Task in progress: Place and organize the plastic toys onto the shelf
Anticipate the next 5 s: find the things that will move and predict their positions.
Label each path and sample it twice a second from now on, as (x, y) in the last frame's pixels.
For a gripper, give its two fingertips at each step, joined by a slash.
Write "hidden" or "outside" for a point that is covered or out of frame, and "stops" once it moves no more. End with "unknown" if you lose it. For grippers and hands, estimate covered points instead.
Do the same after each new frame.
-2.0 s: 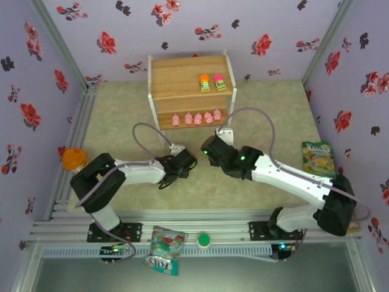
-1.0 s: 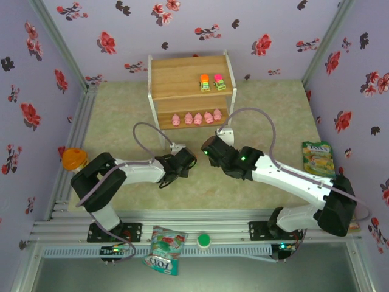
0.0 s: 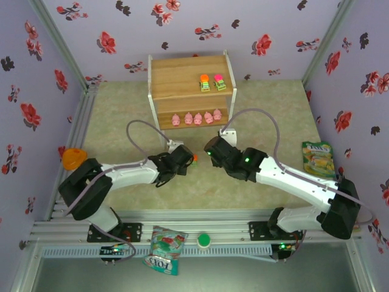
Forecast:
robot's left gripper: (175, 162)/(181, 162) (174, 154)/(181, 154) (180, 138)/(187, 139) (188, 123)/(195, 124) (194, 105)/(202, 106) (187, 91)/(195, 91) (184, 87)/(191, 86) (186, 88)/(193, 88) stops
robot's right gripper: (217, 152)/(225, 152) (223, 153)/(231, 153) (227, 157)/(234, 157) (227, 158)/(234, 159) (226, 161)/(233, 161) stops

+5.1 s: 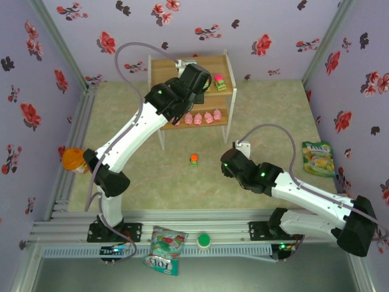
robot's left gripper: (184, 88)/(195, 87) (187, 87)/(199, 87) (185, 86)/(197, 86) (177, 88)/(190, 88) (162, 110)/(176, 112) (149, 133)/(168, 136) (148, 146)/(166, 149) (140, 154)/(158, 156) (139, 156)/(156, 157) (140, 158)/(157, 158) (141, 159)/(158, 159)
robot's right gripper: (226, 162)/(234, 162) (226, 161)/(234, 162) (226, 162)/(234, 162) (222, 162)/(230, 163) (212, 160)/(224, 161) (201, 159)/(213, 160) (192, 159)/(204, 159) (189, 161)/(199, 161) stops

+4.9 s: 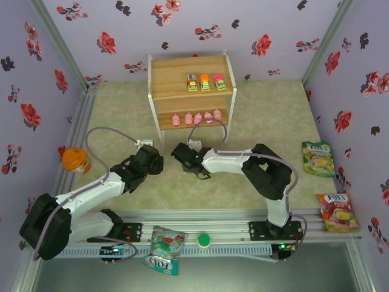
robot's left gripper: (141, 159)/(158, 159) (142, 158)/(158, 159) (141, 158)/(158, 159) (145, 158)/(162, 159) (148, 158)/(165, 158) stops
robot's right gripper: (190, 163)/(198, 163) (190, 164)/(198, 164) (192, 164)/(197, 163) (193, 161)/(199, 161) (191, 153)/(196, 152) (188, 143)/(194, 142) (183, 123)/(190, 122) (173, 101)/(180, 99) (173, 88)/(179, 87) stops

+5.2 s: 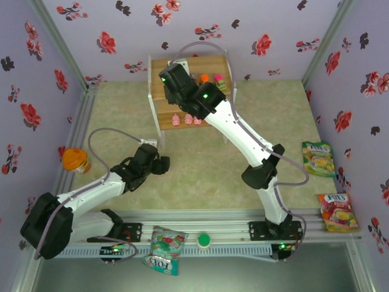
robot's left gripper: (150, 158)/(166, 159) (150, 158)/(166, 159) (150, 158)/(166, 159) (149, 157)/(166, 158) (149, 157)/(166, 158) (148, 156)/(165, 157) (145, 155)/(164, 156) (141, 156)/(163, 158) (138, 148)/(161, 148) (111, 135)/(135, 129) (99, 133)/(123, 125)
robot's right gripper: (174, 88)/(182, 87) (173, 88)/(183, 87) (171, 88)/(182, 86) (175, 84)/(188, 82) (177, 82)/(192, 79) (185, 85)/(204, 81) (218, 104)/(244, 101) (245, 120)/(272, 121) (261, 127)/(287, 131) (268, 129)/(293, 137) (267, 133)/(288, 140)

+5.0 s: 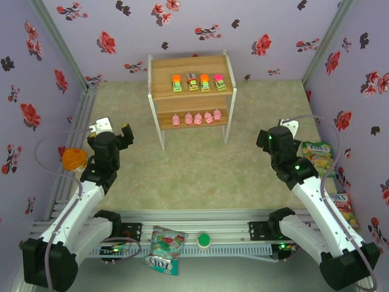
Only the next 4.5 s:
robot's left gripper: (99, 133)/(123, 126) (91, 135)/(115, 129) (98, 136)/(120, 132) (105, 137)/(126, 135) (110, 137)/(131, 137) stops
robot's right gripper: (267, 133)/(288, 140) (261, 130)/(282, 136) (261, 131)/(283, 136) (261, 130)/(283, 136) (267, 129)/(288, 135) (268, 132)/(289, 137) (259, 131)/(279, 133) (260, 134)/(280, 137) stops

